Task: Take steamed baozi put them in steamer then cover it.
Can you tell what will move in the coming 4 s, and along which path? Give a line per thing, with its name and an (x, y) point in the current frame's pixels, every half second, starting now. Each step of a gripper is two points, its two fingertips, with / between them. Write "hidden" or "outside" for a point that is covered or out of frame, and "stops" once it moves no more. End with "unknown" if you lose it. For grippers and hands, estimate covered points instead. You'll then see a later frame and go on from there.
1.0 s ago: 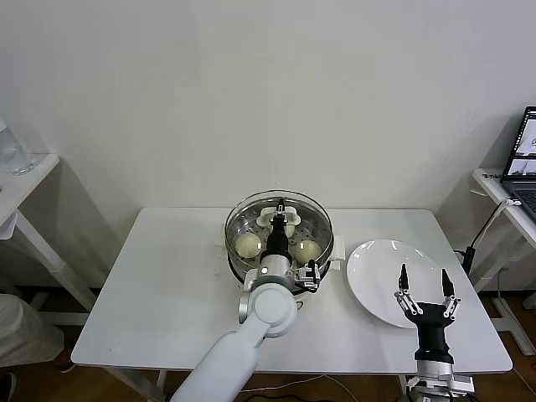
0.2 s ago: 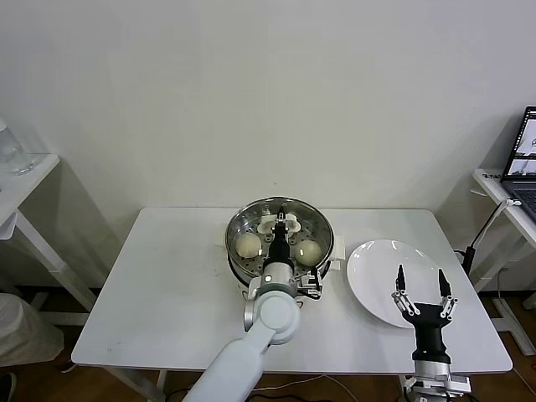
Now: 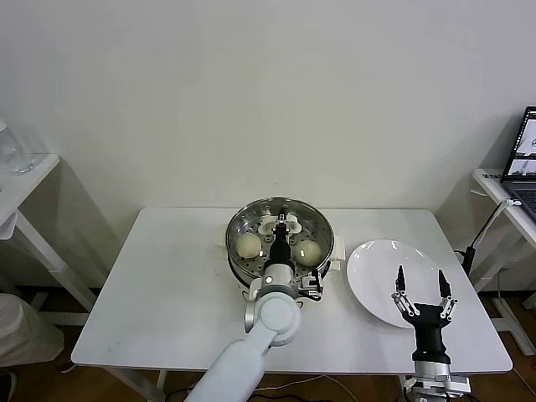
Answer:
robot's left gripper: (282, 208)/(282, 211) (284, 209)/(284, 212) (284, 210)/(284, 214) (284, 211)/(283, 227) (246, 197)/(258, 220) (158, 220)/(196, 234) (134, 239)/(176, 249) (132, 248)/(174, 257) unknown
robot's right gripper: (445, 274)/(405, 269) (443, 274)/(403, 269) (442, 274)/(402, 269) (441, 273)/(401, 269) (442, 272)/(402, 268) (435, 264)/(396, 261) (427, 262)/(388, 260) (424, 261)/(385, 260) unknown

